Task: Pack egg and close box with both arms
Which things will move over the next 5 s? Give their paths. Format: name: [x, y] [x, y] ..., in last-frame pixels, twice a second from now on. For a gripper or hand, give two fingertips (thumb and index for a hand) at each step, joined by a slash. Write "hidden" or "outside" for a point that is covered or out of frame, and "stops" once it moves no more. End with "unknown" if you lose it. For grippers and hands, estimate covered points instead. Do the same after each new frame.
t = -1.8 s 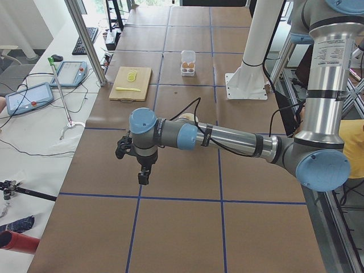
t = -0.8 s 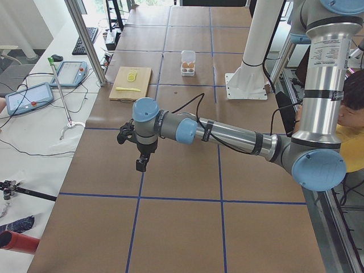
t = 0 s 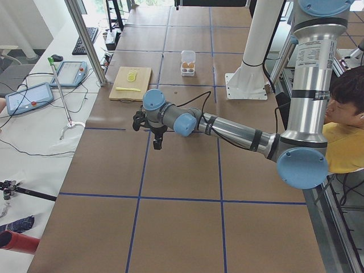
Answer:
brown egg: hidden hidden [183, 120] [183, 120] [183, 120] [183, 120] [183, 120] [183, 119] [184, 117] [183, 102] [182, 86]
robot's left gripper: [161, 144]/[164, 128] [178, 126]/[175, 112] [183, 121]/[176, 109] [185, 122]/[180, 112] [189, 123]/[184, 115] [189, 125]/[184, 116] [189, 125]/[184, 118] [188, 124]/[185, 118] [188, 120]/[185, 114] [188, 109]/[184, 103] [184, 91]/[181, 85]

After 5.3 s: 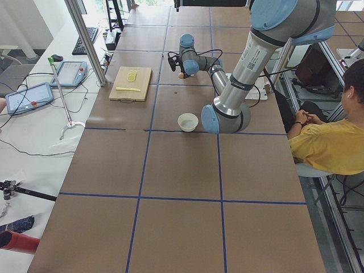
brown egg: [181, 76] [184, 69] [186, 63] [188, 66] [190, 68] hidden hidden hidden hidden hidden hidden
hand on the left: [307, 115]/[311, 117] [308, 115]/[311, 116] [308, 115]/[312, 116] [308, 115]/[311, 114] [307, 114]/[311, 112] [307, 109]/[313, 110] [307, 107]/[314, 109] [307, 112]/[313, 114] [305, 111]/[311, 115] [304, 110]/[309, 115] outside
robot's left gripper: [185, 79]/[183, 74] [188, 68]/[186, 63] [189, 65]/[187, 60] [191, 66]/[189, 61] [193, 68]/[191, 59] [192, 68]/[189, 57] [182, 75]/[180, 63] [173, 82]/[173, 70] [169, 86]/[169, 73] [168, 87]/[168, 74] [164, 95]/[166, 82]
robot's right gripper: [179, 12]/[177, 8] [179, 12]/[177, 8] [179, 12]/[177, 8] [179, 12]/[177, 8] [179, 12]/[177, 8] [178, 13]/[177, 10] [179, 22]/[180, 20] [181, 40]/[182, 36] [184, 60]/[186, 56] [184, 61]/[187, 57] [180, 51]/[183, 47]

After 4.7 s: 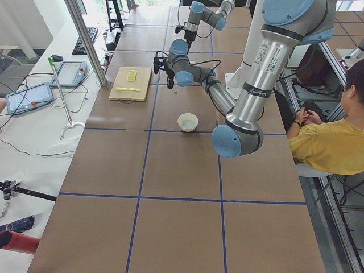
robot's left gripper: [168, 88]/[168, 75] [162, 99]/[165, 86] [152, 117]/[158, 104] [139, 146]/[151, 133] [134, 171]/[148, 157] [143, 180]/[155, 164] [146, 181]/[156, 164] [149, 184]/[157, 166] [153, 183]/[159, 164] [155, 181]/[159, 162] [150, 187]/[158, 168]
robot's right gripper: [182, 59]/[185, 55] [179, 46]/[182, 41] [176, 25]/[178, 21] [175, 8]/[175, 3] outside outside stops

